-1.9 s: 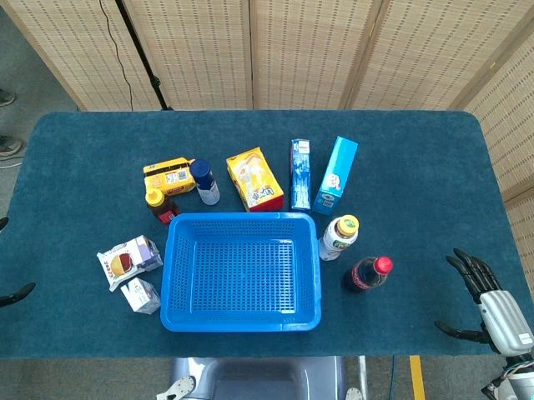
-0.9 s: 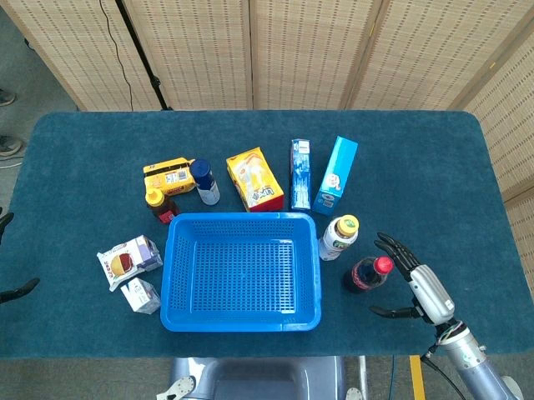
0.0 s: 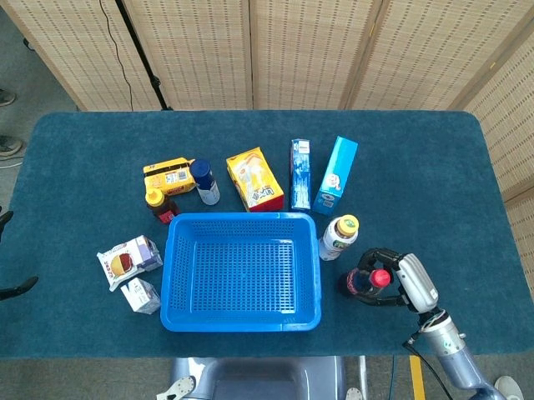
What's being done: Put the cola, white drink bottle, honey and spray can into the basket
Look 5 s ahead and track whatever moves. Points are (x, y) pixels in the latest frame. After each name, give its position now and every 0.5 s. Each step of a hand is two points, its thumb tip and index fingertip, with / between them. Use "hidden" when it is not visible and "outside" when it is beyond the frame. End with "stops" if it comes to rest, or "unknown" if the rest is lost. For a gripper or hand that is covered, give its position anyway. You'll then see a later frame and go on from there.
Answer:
cola bottle with red cap: (364, 282) (369, 274) (313, 274) (257, 290) (251, 301) (257, 297) (261, 295) stops
left robot hand: (38, 277)/(12, 212) (37, 279)/(11, 213) (36, 278)/(11, 212) (36, 276)/(10, 211) (36, 275)/(11, 210) (38, 277)/(14, 212) (40, 279)/(18, 213) (42, 280)/(20, 214) (45, 281)/(23, 216) stops
right robot hand: (354, 296)/(360, 266) (360, 292)/(365, 258) (306, 294)/(304, 257) (252, 312)/(238, 278) (250, 318)/(232, 287) (268, 296)/(240, 264) (292, 277)/(268, 227) (337, 251)/(333, 179) (352, 256)/(348, 188) (333, 252)/(330, 192) (329, 243)/(327, 209)

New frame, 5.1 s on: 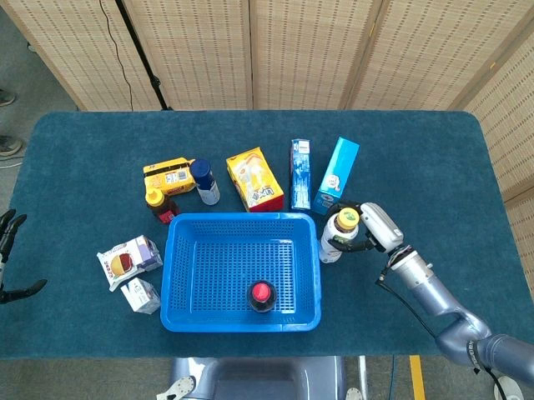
white drink bottle with yellow cap: (338, 236) (323, 223) (286, 236) (291, 243) (284, 232) (281, 239) stops
honey bottle with yellow cap: (163, 207) (163, 207) (163, 207) (163, 207) (163, 207) (163, 207) (163, 207) (163, 207) (162, 206) (158, 200) (148, 195)
left robot hand: (46, 281)/(26, 216) (46, 282)/(27, 217) (45, 282)/(25, 217) (48, 282)/(29, 217) (55, 283)/(40, 218) (77, 281)/(74, 216) (100, 264)/(103, 202) (134, 235)/(131, 176) (159, 218)/(158, 166) (161, 206)/(166, 179) (152, 201)/(155, 176)
right robot hand: (329, 241)/(328, 213) (315, 232)/(311, 204) (277, 244)/(270, 217) (297, 255)/(280, 213) (345, 237)/(337, 186) (411, 259)/(423, 191) (432, 291)/(450, 228) (431, 290)/(447, 228) (431, 290)/(448, 228) (432, 289)/(452, 226) (432, 288)/(452, 225)

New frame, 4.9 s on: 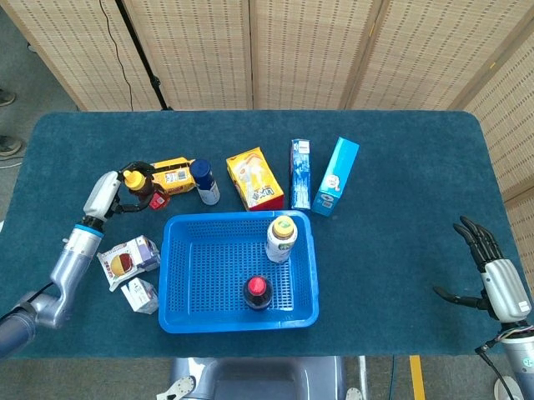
honey bottle with yellow cap: (148, 191) (148, 211) (218, 233) (239, 249) (225, 262) stops
spray can with dark blue cap: (205, 182) (205, 182) (205, 182) (205, 182) (205, 182) (205, 182) (205, 182) (206, 182) (204, 178) (185, 170) (182, 217)
left robot hand: (153, 195)/(154, 171) (149, 223)/(159, 196) (219, 243)/(228, 222) (242, 258)/(258, 230) (204, 254)/(215, 188) (176, 220)/(175, 160) (189, 203)/(185, 148) (212, 191)/(209, 144) (209, 181)/(213, 157) (189, 176)/(194, 158) (184, 228)/(196, 208)
right robot hand: (433, 288)/(453, 225) (429, 288)/(449, 226) (426, 288)/(443, 225) (425, 288)/(442, 226) (425, 289)/(442, 226) (419, 289)/(433, 227) (418, 288)/(431, 226) (420, 288)/(434, 225) stops

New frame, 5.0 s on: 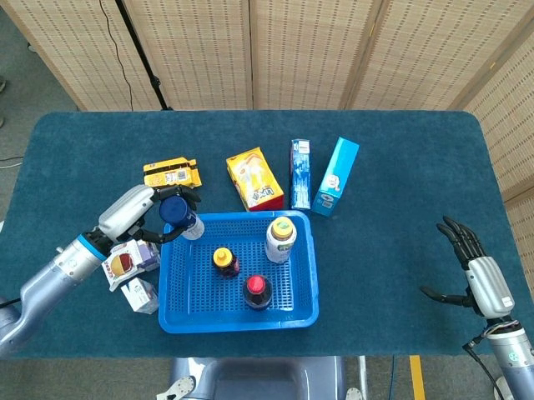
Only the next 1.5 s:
spray can with dark blue cap: (182, 217) (207, 226) (213, 231) (222, 233)
left robot hand: (184, 228)/(196, 208) (210, 234)/(219, 216) (210, 242)/(220, 188) (168, 238)/(170, 175)

